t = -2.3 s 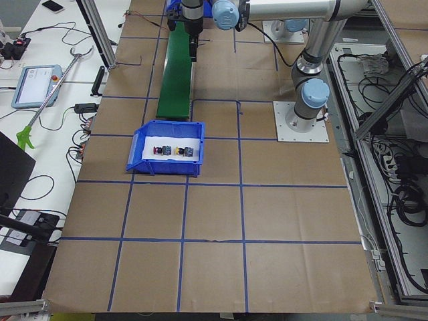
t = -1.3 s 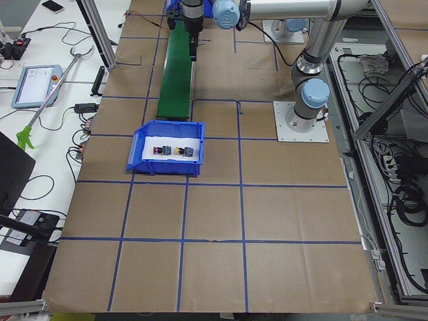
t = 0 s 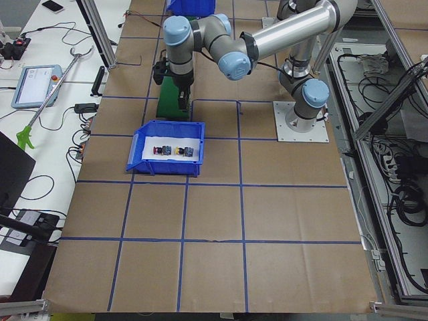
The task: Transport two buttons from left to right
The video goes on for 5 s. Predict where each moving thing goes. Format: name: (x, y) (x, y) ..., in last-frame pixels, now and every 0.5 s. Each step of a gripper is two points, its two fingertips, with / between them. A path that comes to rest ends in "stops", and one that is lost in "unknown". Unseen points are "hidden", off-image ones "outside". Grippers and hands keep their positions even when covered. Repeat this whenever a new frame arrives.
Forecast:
yellow push button: (184, 152) (184, 152) (184, 152) (184, 152) (184, 151) (184, 151) (184, 147) (183, 133) (180, 116) (176, 103) (176, 99)
robot's left gripper: (185, 113)/(188, 96) (175, 137)/(178, 119) (174, 149)/(177, 133) (179, 155)/(180, 138) (181, 159)/(183, 143) (182, 159)/(183, 145) (181, 152)/(182, 146) (181, 137)/(181, 131) (178, 126)/(178, 120) (174, 98)/(174, 93) (171, 94)/(171, 89)

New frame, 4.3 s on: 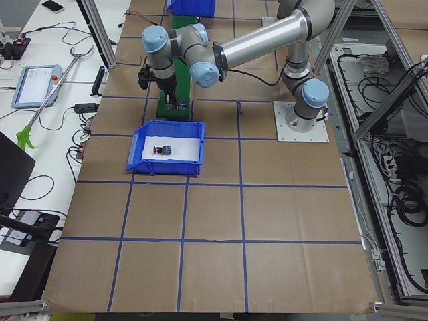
yellow push button: (177, 104) (176, 100) (175, 96) (176, 94) (177, 93) (177, 91) hidden hidden hidden hidden (179, 74)
robot's left gripper: (174, 110)/(175, 104) (172, 91)/(173, 86) (172, 100)/(172, 95) (173, 102)/(174, 95) (171, 97)/(173, 84) (167, 82)/(169, 68) (161, 82)/(162, 66) (155, 108)/(158, 91) (153, 132)/(157, 114) (152, 141)/(155, 123) (156, 149)/(159, 132)

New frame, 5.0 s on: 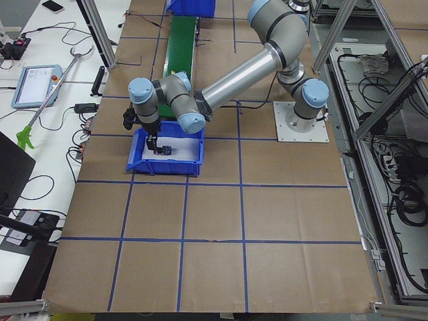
yellow push button: (179, 74) (179, 71) (179, 69) (179, 66) (180, 63) hidden hidden hidden hidden hidden hidden
red push button: (163, 150) (163, 150) (163, 150) (162, 148) (159, 143) (159, 127) (160, 110) (163, 104) (167, 101) (171, 99) (171, 96)
robot's left gripper: (156, 149)/(159, 132) (164, 157)/(166, 140) (165, 157)/(167, 143) (164, 155)/(165, 147) (162, 148)/(163, 141) (164, 134)/(165, 127) (163, 120)/(164, 113) (169, 96)/(170, 90) (174, 96)/(175, 90) (174, 103)/(174, 97) (171, 103)/(173, 92)

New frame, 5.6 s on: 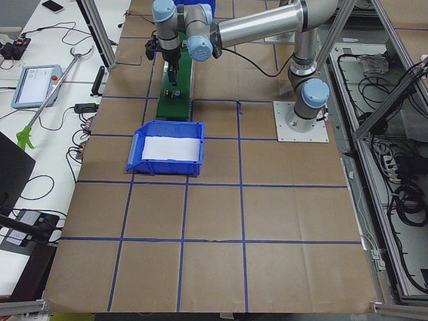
red push button: (172, 94) (172, 91) (173, 88) (173, 84) (174, 81) (174, 78) (174, 75) (175, 72) (175, 69) (176, 66) (176, 63)
robot's left gripper: (175, 86)/(177, 72) (185, 68)/(186, 54) (193, 64)/(193, 50) (196, 63)/(195, 49) (195, 65)/(194, 51) (194, 63)/(194, 49) stops
robot's right gripper: (206, 1)/outside (200, 8)/outside (187, 19)/(188, 11) (182, 25)/(184, 17) (181, 32)/(183, 25) (182, 37)/(184, 30) (182, 30)/(183, 27) (180, 2)/outside outside outside outside

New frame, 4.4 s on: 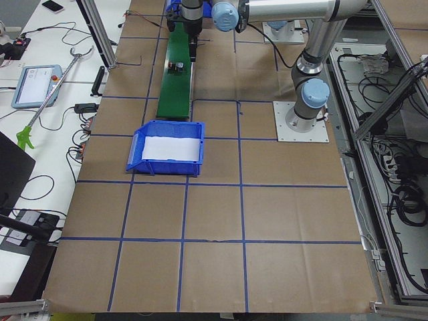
red push button: (176, 66) (176, 63) (176, 61) (177, 58) (177, 55) (178, 52) (178, 49) (178, 47) (179, 44) (179, 41) (179, 39)
robot's right gripper: outside outside (201, 3)/(200, 0) (202, 5)/(200, 2) (201, 2)/outside outside outside outside outside outside (184, 4)/outside

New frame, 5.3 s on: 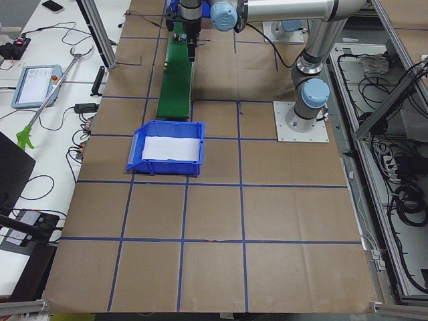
robot's right gripper: (183, 7)/outside (183, 13)/(187, 5) (183, 20)/(187, 13) (180, 27)/(184, 19) (180, 33)/(183, 25) (183, 31)/(184, 27) (185, 8)/(186, 4) outside outside outside (188, 4)/(188, 1)

